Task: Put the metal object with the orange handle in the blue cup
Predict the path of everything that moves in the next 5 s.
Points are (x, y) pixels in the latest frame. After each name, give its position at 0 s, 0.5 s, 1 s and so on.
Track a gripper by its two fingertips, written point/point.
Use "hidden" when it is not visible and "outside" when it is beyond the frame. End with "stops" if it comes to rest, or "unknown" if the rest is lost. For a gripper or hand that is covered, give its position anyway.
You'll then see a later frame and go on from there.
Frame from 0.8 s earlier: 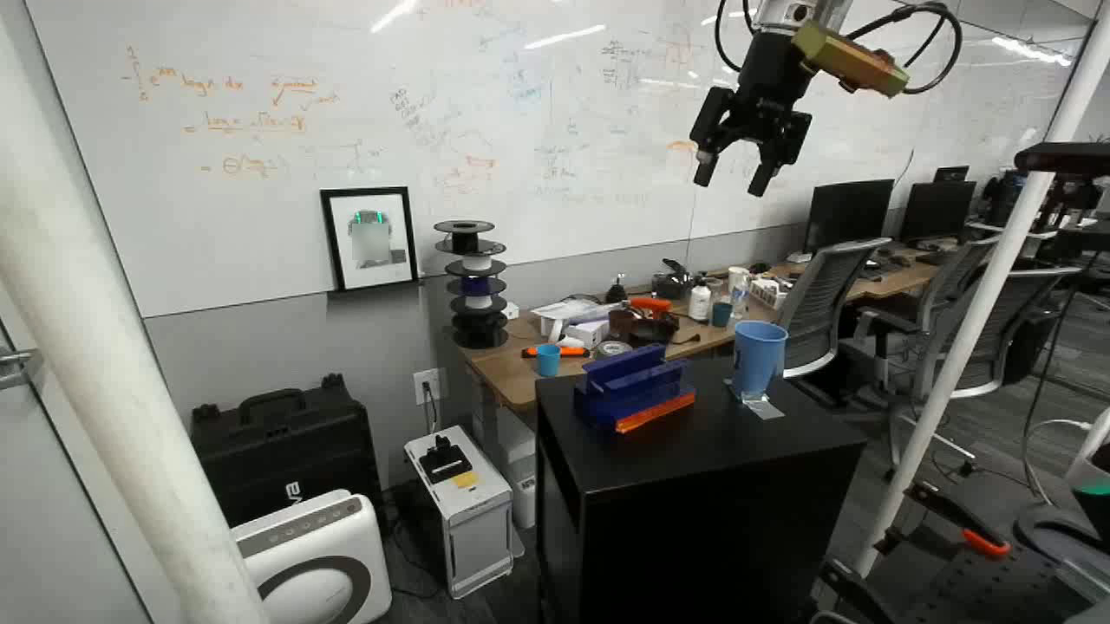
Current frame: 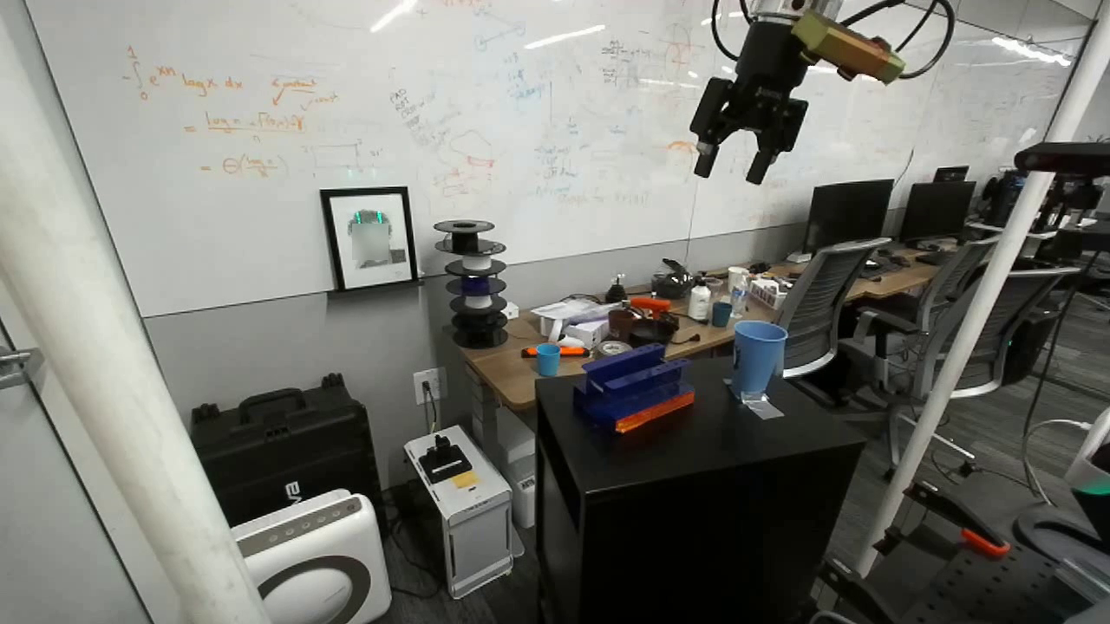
metal T-handle hex key with orange handle: (649, 338) (649, 338) (649, 338) (649, 338) (649, 338) (651, 338) (652, 319) (660, 263) (708, 242) (738, 270) (744, 302)
gripper: (751, 183)/(703, 178) (719, 188)/(680, 187) (698, 256)/(663, 261) (693, 280)/(661, 289) (677, 302)/(648, 312) (659, 313)/(648, 317) (657, 299)/(650, 302) (658, 234)/(651, 236) (717, 207)/(708, 208) (744, 243)/(734, 245) (746, 280)/(736, 282)

